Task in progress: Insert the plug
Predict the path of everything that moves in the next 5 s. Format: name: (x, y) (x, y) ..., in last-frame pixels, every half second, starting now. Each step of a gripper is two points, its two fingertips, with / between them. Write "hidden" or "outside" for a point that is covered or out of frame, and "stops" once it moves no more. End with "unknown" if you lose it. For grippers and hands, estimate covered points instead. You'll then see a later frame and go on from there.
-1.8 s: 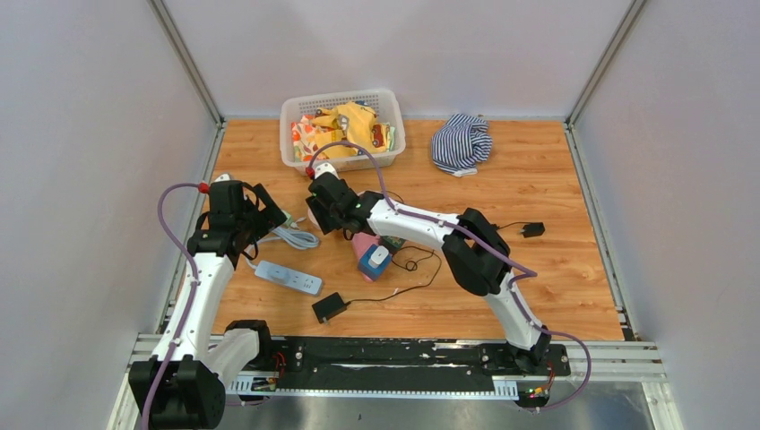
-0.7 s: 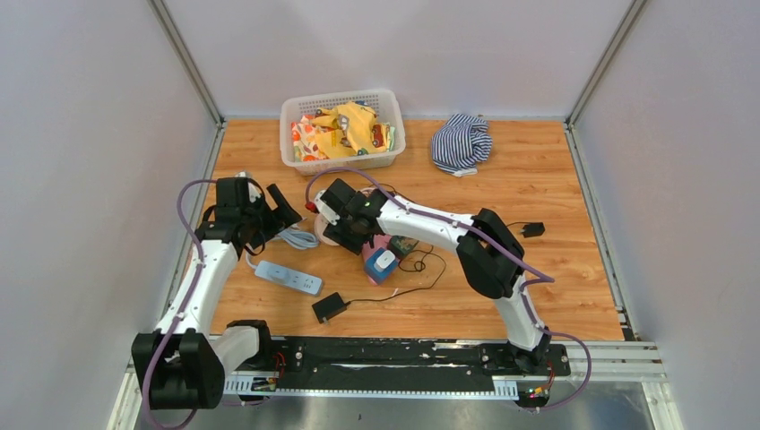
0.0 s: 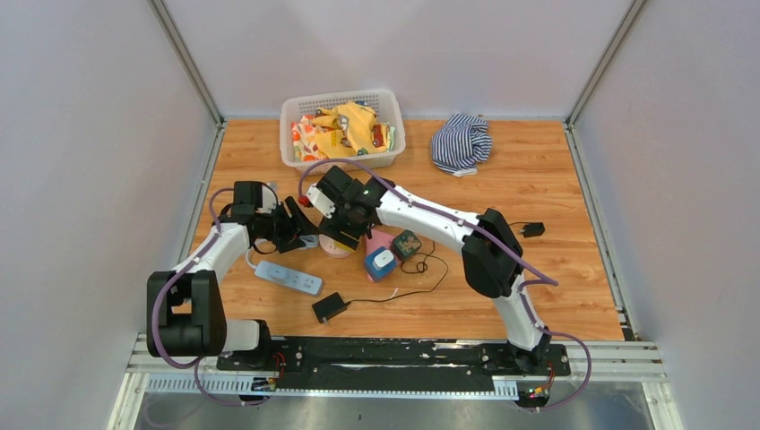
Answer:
robot's left gripper: (306, 243)/(320, 231) (302, 241)/(317, 229) (300, 241)/(315, 230) (298, 240)/(314, 230) (294, 241)/(313, 229) (290, 243)/(315, 228) (285, 242)/(312, 227) (268, 233)/(292, 214) (274, 222)/(287, 207) (282, 222)/(291, 211) (291, 215)/(297, 210)
robot's right gripper: (349, 244)/(359, 222) (345, 234)/(354, 221) (347, 228)/(349, 224) (344, 229)/(346, 226) (342, 228)/(348, 222) (340, 241)/(347, 222) (330, 299)/(323, 276) (328, 304)/(321, 280) (341, 293)/(339, 268) (343, 291)/(341, 265) (349, 282)/(349, 257)

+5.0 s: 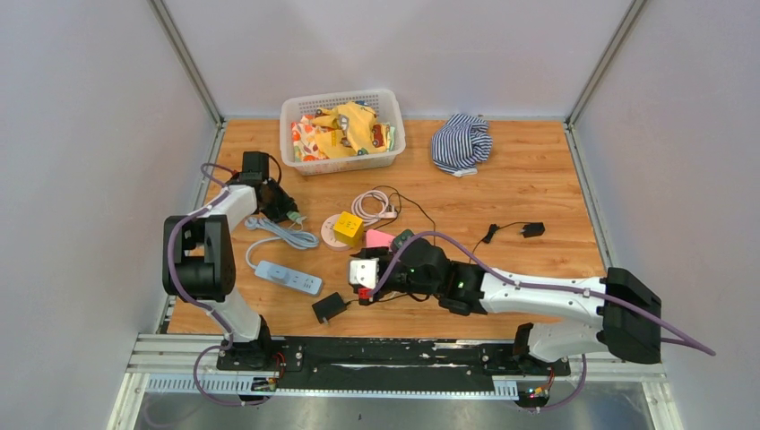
small green plug: (294, 217) (312, 204) (334, 196) (353, 202) (359, 210) (358, 215) (356, 218) (352, 220) (354, 212) (358, 202) (357, 200)
robot's left gripper: (291, 216)/(296, 210) (311, 209)/(318, 206) (324, 196)/(331, 196) (355, 211)/(360, 213) (356, 216)/(361, 219) (356, 220)/(361, 222) (354, 225)/(359, 227) (342, 213)/(357, 219) (336, 196)/(354, 204) (348, 198)/(359, 200) (354, 198)/(356, 198)
robot's right gripper: (348, 282)/(349, 257) (358, 258)/(364, 233) (363, 231)/(370, 206) (373, 236)/(370, 209) (369, 219)/(363, 197) (362, 218)/(355, 201) (358, 221)/(350, 207) (355, 224)/(351, 208) (354, 219)/(357, 201) (354, 210)/(361, 193) (356, 210)/(365, 194)

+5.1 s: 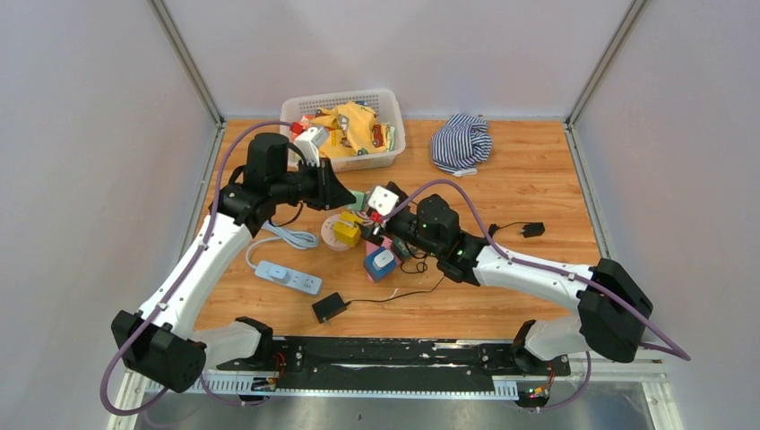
small green plug: (356, 200) (329, 197) (321, 210) (319, 219) (322, 222) (324, 222) stops
robot's left gripper: (351, 197)/(354, 198) (324, 194)/(328, 195) (315, 201)/(320, 203) (319, 210)/(324, 212) (325, 215)/(329, 217) (328, 215)/(333, 216) stops
robot's right gripper: (354, 221)/(370, 192) (371, 240)/(390, 204) (380, 242)/(402, 207) (384, 244)/(405, 209) stops

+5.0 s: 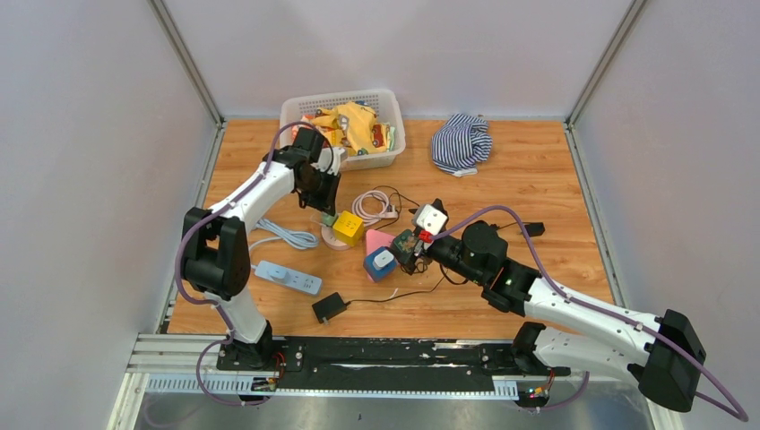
robot's left gripper: (330, 211)/(334, 213) (331, 213)/(335, 214) (328, 213)/(333, 215) (332, 214)/(336, 216) (332, 216)/(336, 217) (332, 217)/(336, 218) (330, 217)/(334, 219) (331, 219)/(335, 221) (330, 220)/(338, 224) (331, 215)/(344, 220) (331, 190)/(347, 196)
robot's right gripper: (385, 246)/(407, 211) (385, 246)/(407, 211) (385, 246)/(406, 212) (385, 247)/(406, 212) (387, 244)/(409, 209) (389, 245)/(411, 210) (396, 244)/(420, 209) stops

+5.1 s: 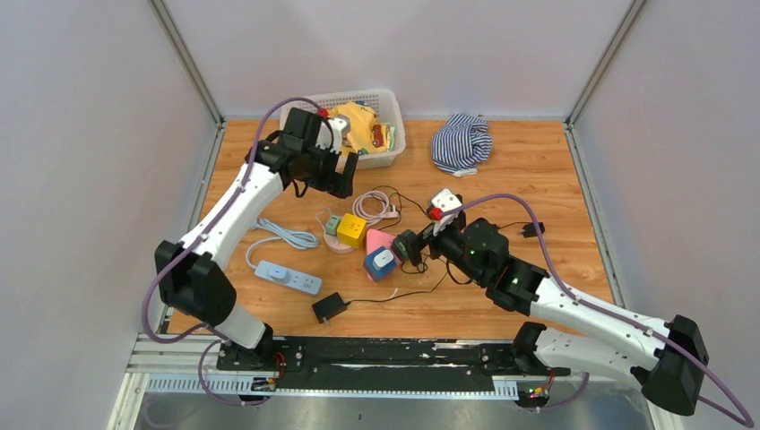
small black power adapter: (533, 229) hidden hidden hidden (533, 229) (533, 229) (533, 229) (533, 228) (525, 221) (485, 209) (444, 198)
robot's left gripper: (322, 181)/(352, 192) (307, 187)/(339, 200) (289, 190)/(325, 200) (280, 195)/(317, 202) (278, 194)/(315, 202) (277, 194)/(315, 201) (277, 194)/(314, 201) (276, 194)/(314, 201) (276, 194)/(314, 201) (282, 194)/(319, 203) (318, 196)/(347, 207)
robot's right gripper: (399, 235)/(428, 209) (426, 218)/(464, 214) (486, 209)/(516, 220) (518, 219)/(530, 229) (541, 224)/(551, 238) (535, 222)/(547, 239) (533, 215)/(546, 232) (529, 216)/(543, 235) (531, 225)/(536, 231) (511, 196)/(518, 199) (449, 188)/(455, 185)

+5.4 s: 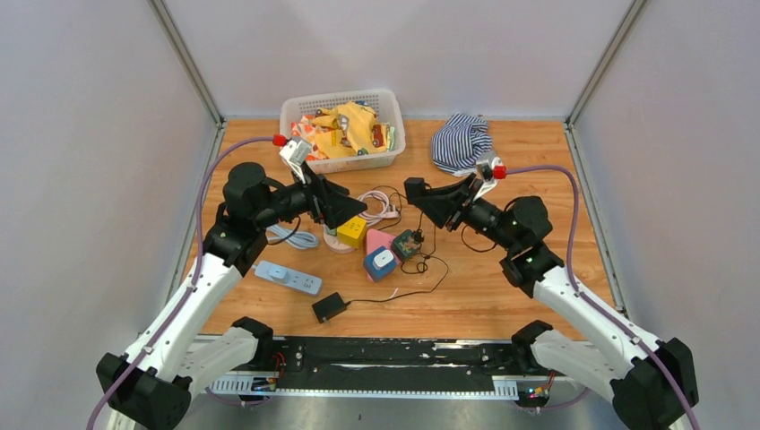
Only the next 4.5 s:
small black power adapter: (414, 190) (386, 187) (372, 187) (365, 195) (359, 205) (359, 214) (368, 224) (378, 228) (384, 224) (388, 221)
robot's left gripper: (350, 191)/(366, 204) (360, 193)/(368, 206) (358, 191)/(365, 205) (355, 190)/(360, 203) (356, 194)/(359, 206) (358, 201)/(360, 209) (366, 212)/(368, 220) (370, 221)/(371, 229) (371, 225)/(372, 233) (359, 200)/(372, 232)
robot's right gripper: (413, 196)/(418, 191) (380, 196)/(383, 191) (368, 192)/(370, 186) (364, 206)/(365, 199) (357, 216)/(358, 208) (357, 226)/(361, 204) (373, 228)/(380, 196) (371, 243)/(373, 223) (369, 243)/(369, 235) (396, 217)/(399, 208)

